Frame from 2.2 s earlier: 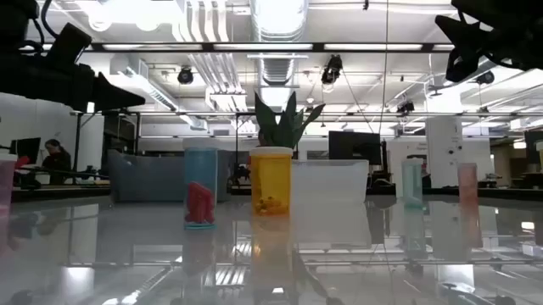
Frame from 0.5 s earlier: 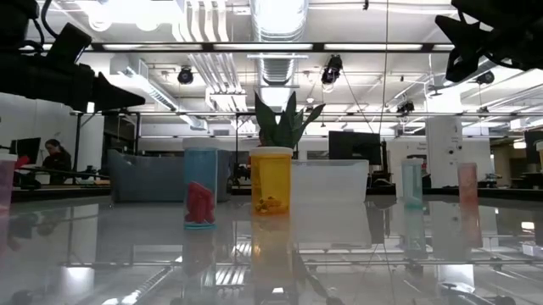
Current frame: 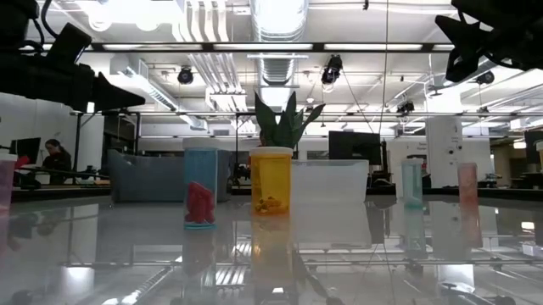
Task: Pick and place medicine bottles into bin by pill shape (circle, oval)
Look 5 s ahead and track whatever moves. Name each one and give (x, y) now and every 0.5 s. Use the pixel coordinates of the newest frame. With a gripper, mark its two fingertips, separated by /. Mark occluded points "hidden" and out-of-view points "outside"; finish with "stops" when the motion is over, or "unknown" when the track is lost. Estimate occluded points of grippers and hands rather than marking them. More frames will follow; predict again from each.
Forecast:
robot's left gripper: (141, 106)/(142, 107) (141, 106)/(142, 107) (141, 106)/(142, 107) (141, 106)/(142, 107) (141, 106)/(142, 107) (146, 73)/(147, 69) (151, 45)/(151, 40) outside outside (277, 83)/(278, 78) (275, 123)/(281, 114)
robot's right gripper: (444, 22)/(430, 37) (444, 22)/(430, 36) (444, 22)/(430, 36) (444, 22)/(430, 36) (441, 24)/(428, 36) (442, 26)/(429, 42) (425, 42)/(418, 55) (431, 13)/(424, 24) (431, 2)/(425, 12) (431, 3)/(425, 13) (429, 10)/(423, 19)

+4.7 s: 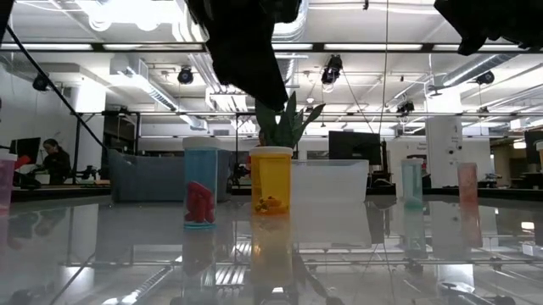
orange medicine bottle: (271, 180) (271, 180) (271, 180) (271, 180) (272, 180) (263, 151) (239, 105) (199, 126) (175, 159) (172, 176) (171, 180)
robot's left gripper: (276, 109)/(279, 102) (274, 130)/(282, 121) (270, 148)/(279, 142) (266, 172)/(271, 172) (271, 161)/(275, 160) (271, 160)/(274, 158) (234, 86)/(240, 81) (177, 124)/(190, 122) (168, 156)/(182, 157) (166, 164)/(182, 166) (174, 145)/(192, 146)
robot's right gripper: (430, 7)/(423, 17) (429, 11)/(423, 20) (429, 11)/(422, 20) (429, 11)/(422, 20) (428, 13)/(422, 22) (428, 13)/(422, 22) (428, 15)/(422, 24) (426, 17)/(421, 25) stops

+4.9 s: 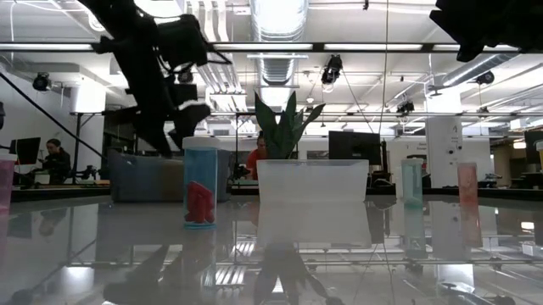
light green medicine bottle: (412, 183) (412, 183) (412, 183) (412, 183) (412, 183) (412, 183) (412, 183) (412, 183) (412, 183) (412, 181) (400, 162)
robot's left gripper: (171, 153)/(189, 155) (199, 105)/(214, 101) (251, 31)/(251, 22) (247, 35)/(250, 35) (239, 50)/(242, 53) (212, 39)/(214, 39) (208, 42)/(209, 41) stops
robot's right gripper: (426, 19)/(420, 28) (425, 26)/(419, 36) (423, 48)/(418, 62) (412, 27)/(407, 44) (369, 22)/(369, 38) (354, 63)/(361, 75) (394, 107)/(405, 113) (401, 137)/(422, 143) (398, 166)/(418, 168) (405, 175)/(417, 175) (407, 165)/(418, 165)

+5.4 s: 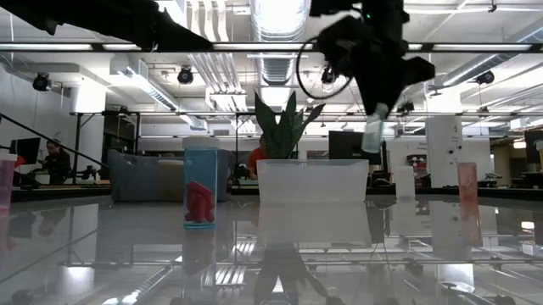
light green medicine bottle: (374, 128) (322, 119) (298, 140) (291, 170) (293, 176) hidden hidden hidden hidden hidden hidden
robot's right gripper: (367, 118)/(378, 122) (317, 112)/(326, 117) (288, 135)/(295, 137) (288, 162)/(295, 163) (292, 166)/(299, 167) (290, 169)/(298, 169) (287, 168)/(299, 169) (289, 145)/(300, 147) (289, 111)/(298, 115) (272, 85)/(278, 93) (315, 64)/(313, 74)

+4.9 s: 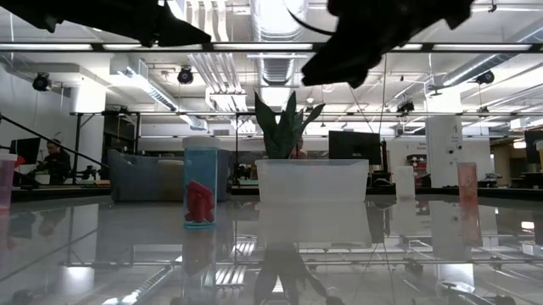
robot's left gripper: (205, 39)/(209, 38) (210, 36)/(212, 19) (222, 13)/outside (198, 70)/(210, 40) (108, 107)/(127, 91) (37, 117)/(54, 116) (19, 139)/(35, 138) outside/(5, 154) outside/(2, 159) outside (1, 154)/(6, 153)
robot's right gripper: (303, 72)/(302, 81) (352, 57)/(347, 64) (371, 38)/(364, 44) (377, 35)/(371, 40) (377, 43)/(371, 47) (377, 50)/(372, 53) (379, 58)/(374, 61) stops

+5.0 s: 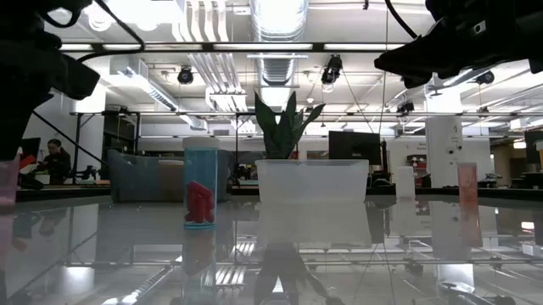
pink medicine bottle: (6, 176) (36, 151) (115, 131) (185, 112) (204, 103) (217, 98) (248, 86) (298, 57) (316, 41) (317, 42) (319, 53)
robot's left gripper: (1, 154)/(6, 153) (33, 132)/(37, 129) (135, 119)/(136, 115) (188, 94)/(189, 89) (200, 90)/(200, 84) (208, 87)/(208, 82) (233, 78)/(233, 73) (285, 49)/(285, 45) (301, 34)/(301, 29) (304, 32)/(305, 26) (294, 35)/(292, 29)
robot's right gripper: (379, 58)/(375, 62) (379, 59)/(375, 62) (379, 58)/(375, 61) (380, 63)/(376, 66) (380, 65)/(376, 69) (361, 80)/(355, 86) (336, 64)/(329, 76) (324, 48)/(318, 61) (324, 49)/(319, 61) (323, 52)/(320, 58) (327, 64)/(325, 70)

